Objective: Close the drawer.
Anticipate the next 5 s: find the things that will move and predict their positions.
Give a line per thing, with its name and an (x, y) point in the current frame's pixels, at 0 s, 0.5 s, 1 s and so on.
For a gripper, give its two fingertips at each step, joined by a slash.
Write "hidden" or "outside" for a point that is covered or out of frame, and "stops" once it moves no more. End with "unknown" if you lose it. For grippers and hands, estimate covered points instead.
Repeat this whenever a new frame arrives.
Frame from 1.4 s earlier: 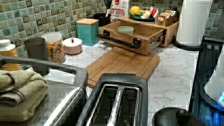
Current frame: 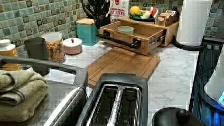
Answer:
wooden drawer with black handle: (131, 37) (131, 37) (131, 37) (131, 37) (131, 37) (133, 36) (136, 34) (141, 32) (146, 29) stops
black robot gripper: (96, 27)/(98, 27) (96, 36)/(98, 36) (98, 43)/(100, 42) (102, 45)/(104, 45) (106, 47)/(108, 47) (110, 43)/(112, 43) (115, 40)/(117, 39) (123, 36)/(125, 36) (129, 34)/(131, 33) stops

